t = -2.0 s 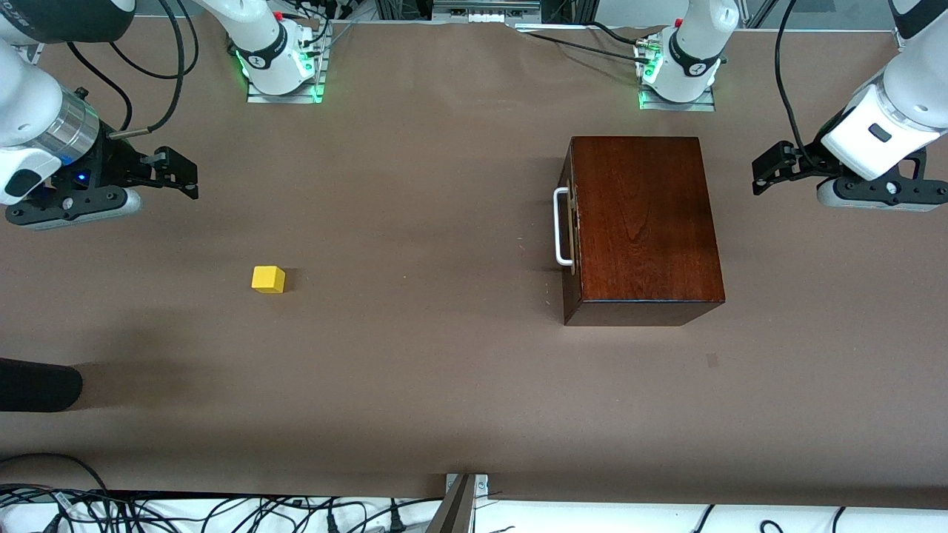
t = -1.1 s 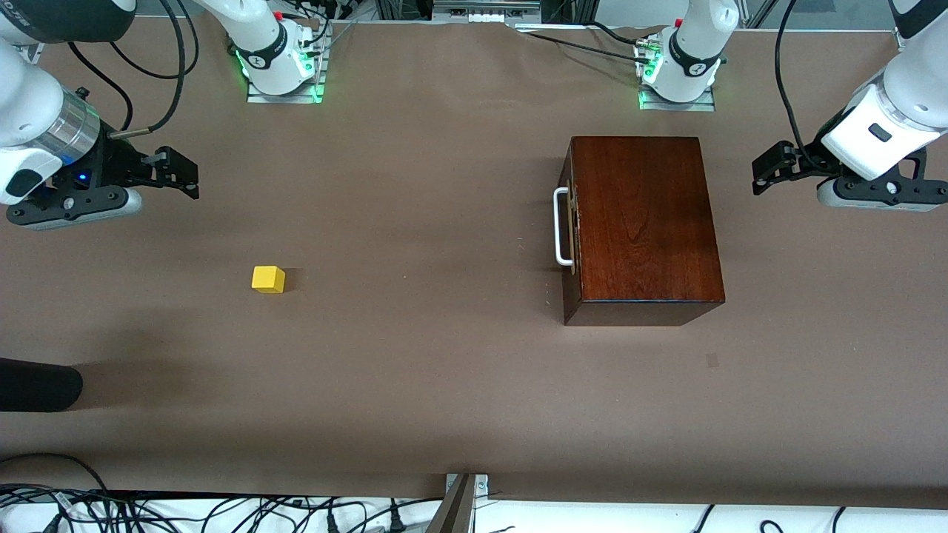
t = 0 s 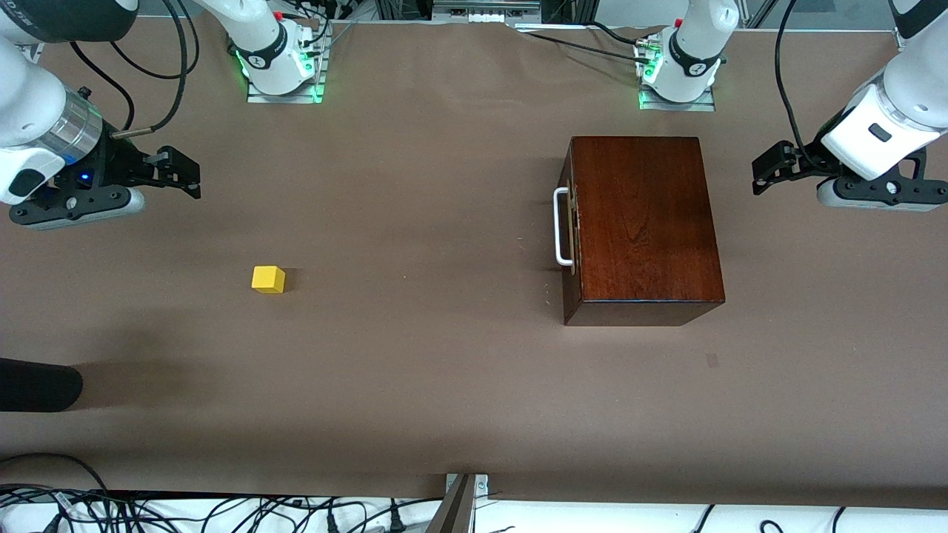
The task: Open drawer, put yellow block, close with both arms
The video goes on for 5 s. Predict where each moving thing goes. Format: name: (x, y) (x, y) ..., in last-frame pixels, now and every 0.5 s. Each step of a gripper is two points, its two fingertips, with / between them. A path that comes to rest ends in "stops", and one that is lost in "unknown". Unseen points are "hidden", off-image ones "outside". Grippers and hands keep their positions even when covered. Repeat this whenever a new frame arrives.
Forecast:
robot's left gripper: (757, 187)/(816, 191) (757, 187)/(816, 191) (756, 186)/(816, 190) (695, 174)/(753, 181) (584, 188)/(636, 196) (529, 204)/(574, 216) (520, 210)/(563, 218) (521, 207)/(561, 213) (524, 209)/(564, 215) (521, 214)/(560, 218) (510, 218)/(549, 220)
robot's right gripper: (136, 204)/(195, 194) (135, 206)/(195, 195) (135, 206)/(195, 195) (135, 206)/(195, 196) (135, 207)/(195, 196) (131, 210)/(191, 200) (130, 214)/(190, 204) (132, 215)/(192, 205) (161, 234)/(216, 226) (201, 255)/(248, 251) (233, 272)/(275, 270)

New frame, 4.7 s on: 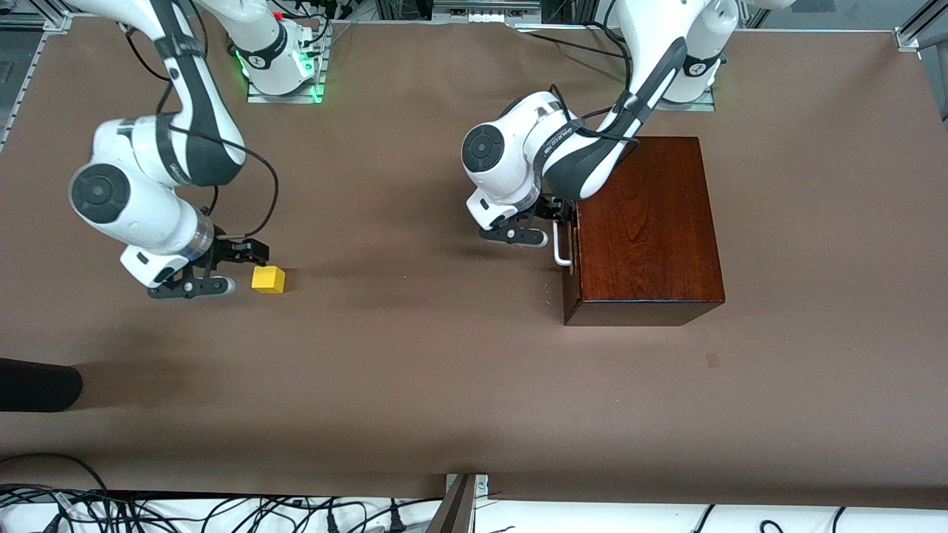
yellow block: (268, 278) (268, 278) (268, 278) (264, 280) (258, 284) (243, 279) (216, 259) (259, 242) (362, 217) (457, 200) (538, 191)
wooden drawer with white handle: (631, 228) (616, 228) (601, 228) (590, 228) (582, 228) stops
robot's left gripper: (519, 216)/(558, 220) (503, 220)/(542, 221) (490, 220)/(530, 221) (478, 220)/(517, 221) (467, 220)/(507, 221) (474, 216)/(516, 218) (544, 222)/(595, 225) (668, 237)/(725, 232) (748, 210)/(808, 204) (743, 176)/(802, 171) (745, 182)/(803, 178)
robot's right gripper: (216, 265)/(261, 262) (239, 272)/(280, 270) (242, 278)/(281, 277) (253, 279)/(279, 279) (252, 281)/(275, 281) (230, 281)/(255, 278) (195, 255)/(224, 252) (239, 247)/(268, 238) (340, 223)/(365, 207) (456, 205)/(474, 184) (528, 203)/(538, 182)

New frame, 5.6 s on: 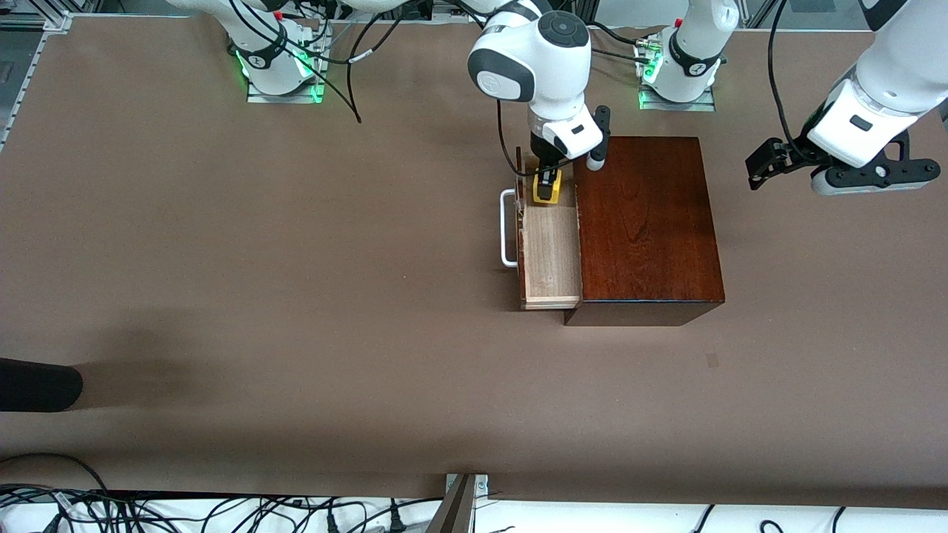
yellow block: (547, 187) (545, 195) (540, 203) stops
robot's left gripper: (753, 183)/(811, 179) (751, 185)/(809, 181) (754, 202)/(813, 199) (754, 205)/(813, 202) (754, 203)/(813, 200) (751, 203)/(810, 200) (748, 201)/(807, 199) (658, 163)/(714, 173) (542, 158)/(589, 181) (466, 185)/(493, 224) (461, 201)/(464, 240)
robot's right gripper: (545, 197)/(548, 177) (543, 204)/(545, 184) (539, 211)/(540, 191) (537, 222)/(539, 196) (543, 223)/(547, 188) (467, 238)/(495, 197) (263, 295)/(318, 258) (139, 218)/(204, 197) (111, 210)/(172, 199) (109, 214)/(170, 205) (119, 216)/(178, 207)

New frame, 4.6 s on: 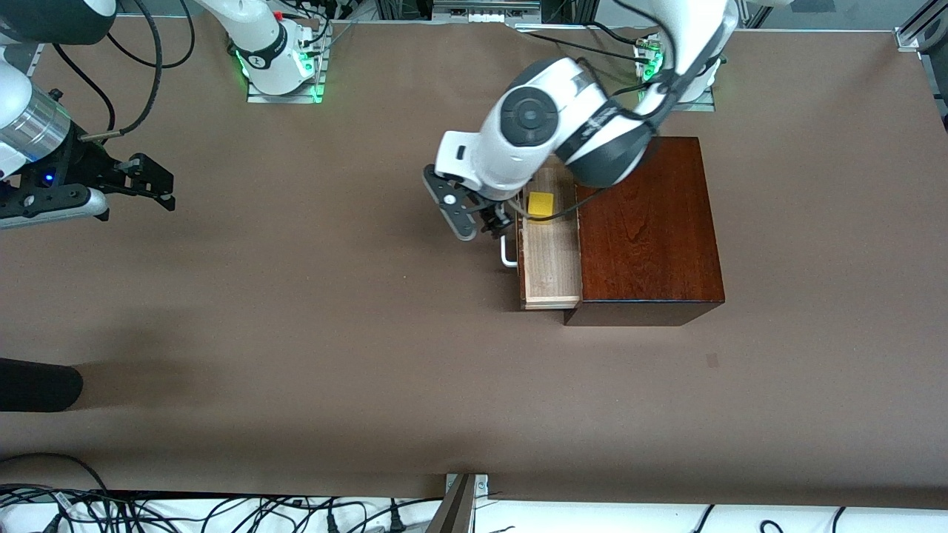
wooden drawer with white handle: (578, 228) (579, 228) (585, 228) (609, 228) (630, 228) stops
robot's left gripper: (461, 188)/(485, 228) (464, 203)/(466, 242) (499, 208)/(498, 248) (537, 208)/(538, 248) (544, 210)/(546, 251) (547, 211)/(550, 252) (551, 209)/(553, 250) (536, 207)/(545, 250) (618, 216)/(646, 261) (689, 210)/(736, 250) (736, 202)/(802, 214)

